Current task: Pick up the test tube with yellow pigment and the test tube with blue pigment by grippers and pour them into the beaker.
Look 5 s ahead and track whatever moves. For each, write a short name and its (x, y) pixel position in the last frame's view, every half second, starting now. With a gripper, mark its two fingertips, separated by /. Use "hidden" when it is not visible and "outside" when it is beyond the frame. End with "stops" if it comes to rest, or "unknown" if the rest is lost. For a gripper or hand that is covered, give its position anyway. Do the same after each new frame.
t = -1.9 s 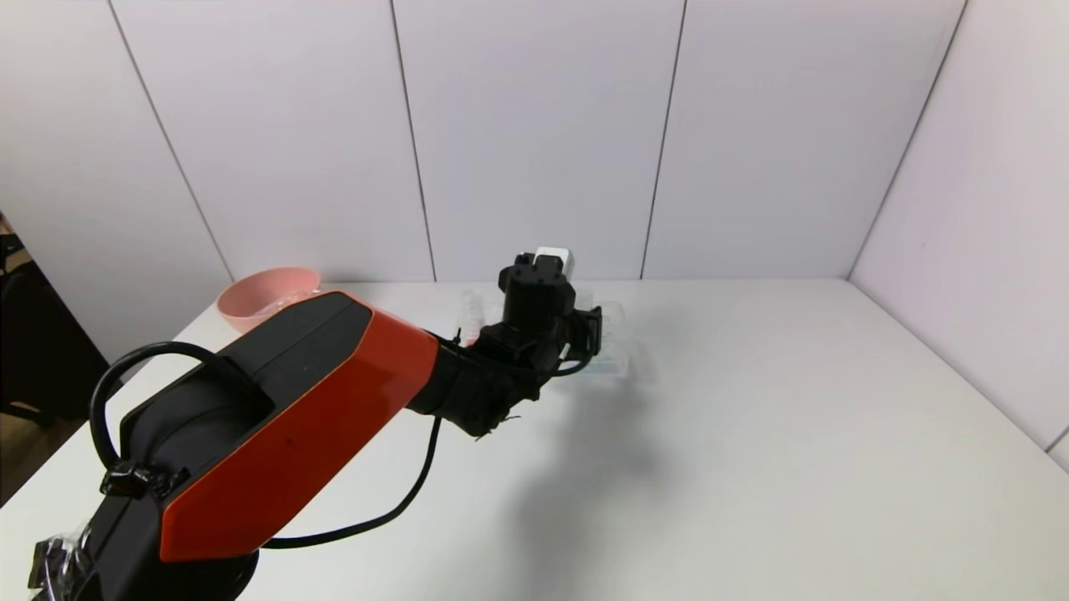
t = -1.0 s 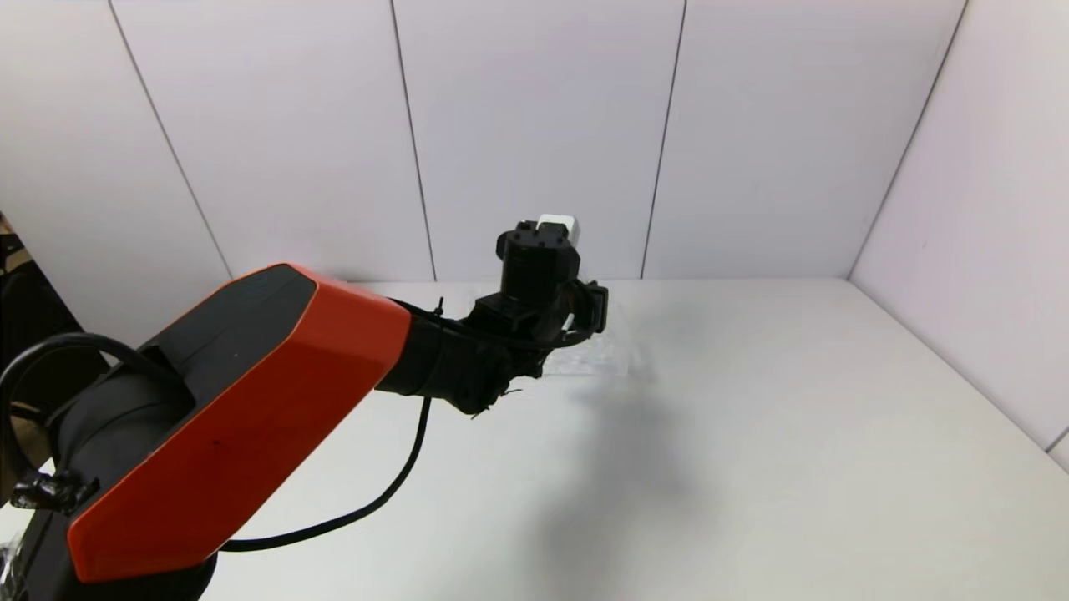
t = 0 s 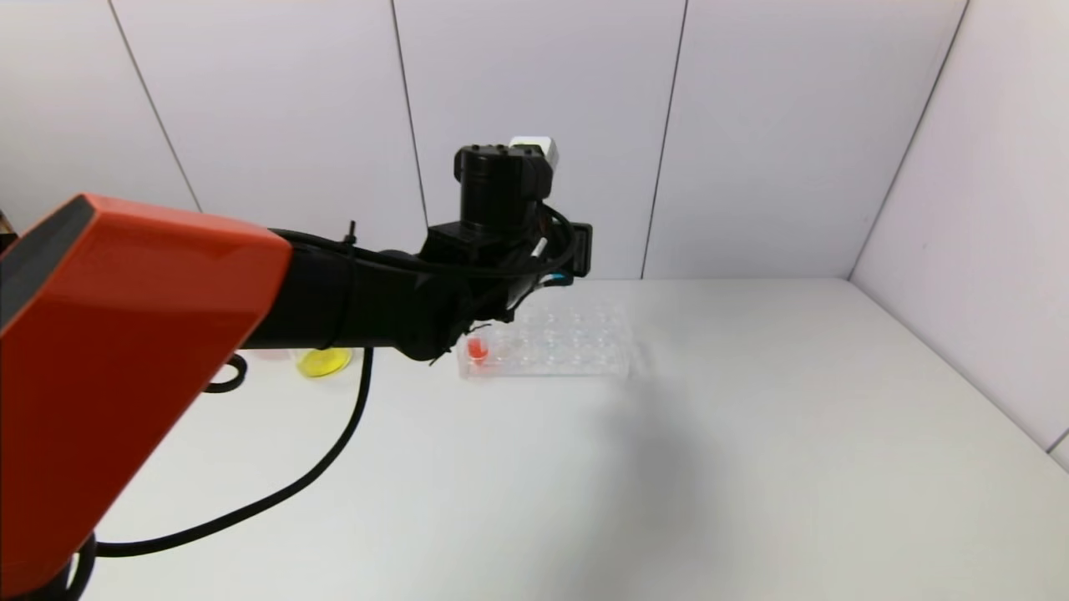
test tube with blue pigment: (556, 247) (407, 181) (271, 168) (236, 176) (207, 185) (216, 196) (225, 208) (236, 225) (244, 238) stops
robot's left gripper: (554, 224)/(572, 226) (396, 157)/(414, 157) (250, 154)/(271, 153) (168, 171)/(188, 168) (199, 171)/(215, 171) (192, 170)/(204, 179) (227, 200)/(233, 215) (260, 227)/(261, 243) (264, 233)/(263, 250) stops

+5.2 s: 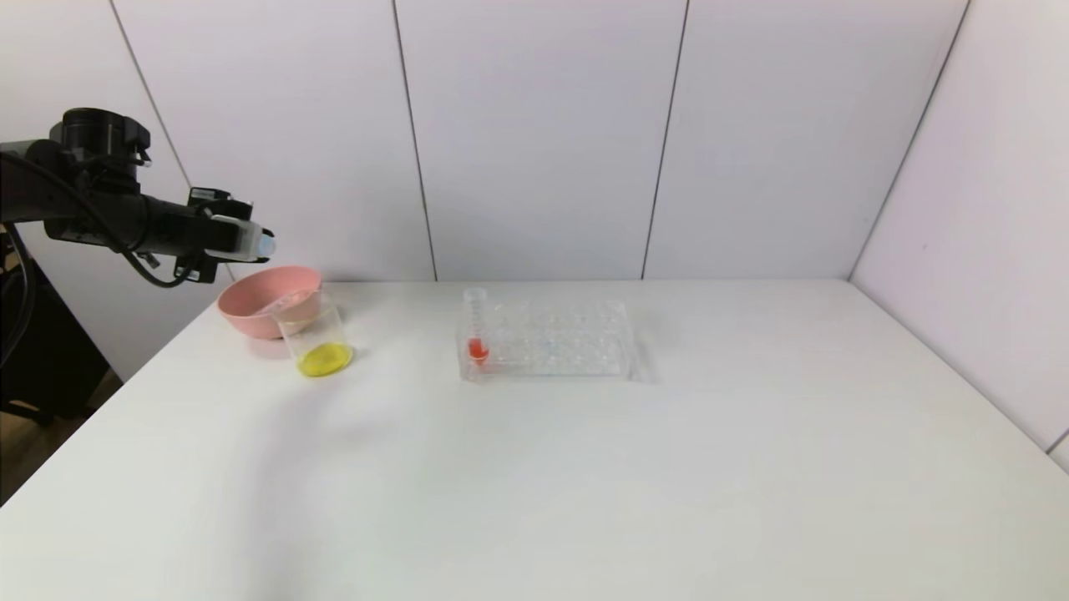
test tube with blue pigment: (251, 245) (251, 250) (249, 255) (247, 265) (243, 273) (245, 278) (246, 280) (246, 280) (249, 284) (266, 287) (273, 289)
robot's left gripper: (266, 238)/(263, 254) (262, 247)/(258, 263) (261, 251)/(257, 267) (258, 262)/(254, 279) (248, 274)/(243, 291) (247, 277)/(243, 293) (247, 278)/(242, 294) (244, 279)/(239, 295) (244, 282)/(238, 298) (256, 285)/(251, 301) (261, 286)/(256, 301)

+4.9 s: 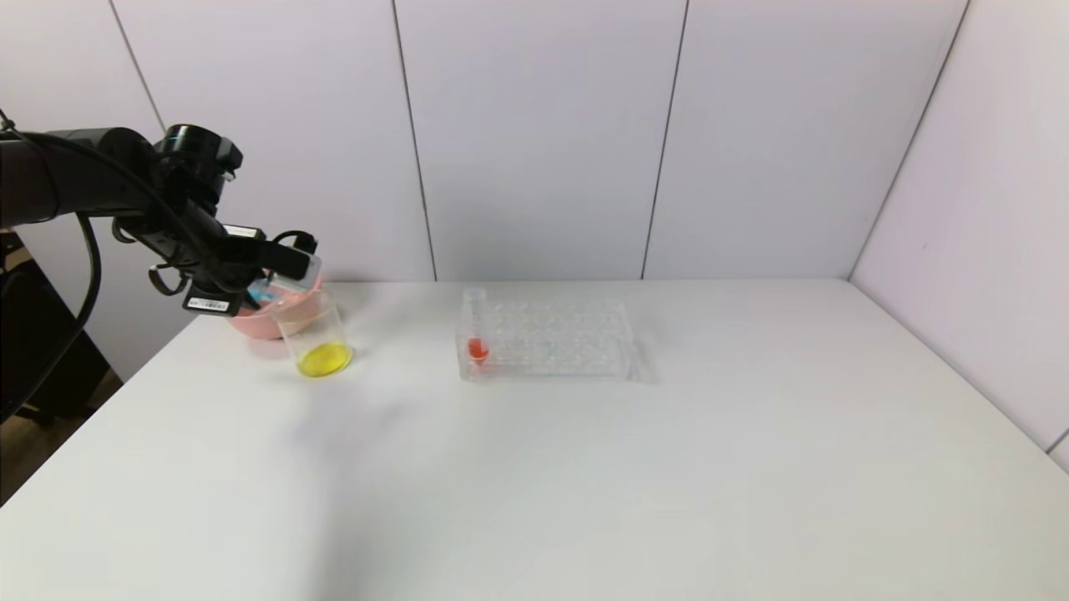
test tube with blue pigment: (272, 289) (274, 289) (276, 289) (276, 289) (277, 288) (275, 287) (274, 285) (273, 283) (261, 274) (232, 254) (212, 231)
robot's left gripper: (261, 286)/(256, 301) (263, 286)/(258, 301) (264, 282)/(259, 297) (263, 279)/(258, 295) (263, 279)/(257, 294) (260, 278)/(254, 293) (263, 272)/(256, 287) (259, 269)/(252, 284) (259, 266)/(252, 281) (259, 252)/(258, 269) (217, 214)/(232, 221)

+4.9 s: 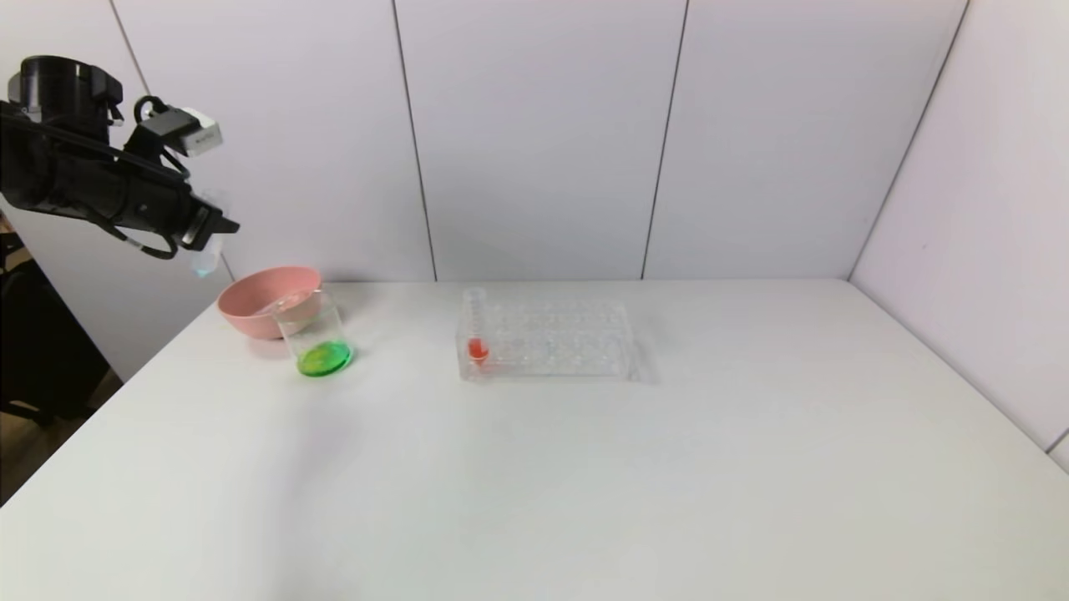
test tube with blue pigment: (209, 232) (230, 224) (246, 230) (262, 248) (274, 264) (290, 285) (296, 292) stops
robot's left gripper: (220, 219)/(233, 228) (218, 207)/(233, 209) (239, 217)/(252, 216) (254, 234)/(267, 232) (250, 240)/(277, 236) (221, 228)/(278, 221) (61, 152)/(118, 133) outside outside outside outside

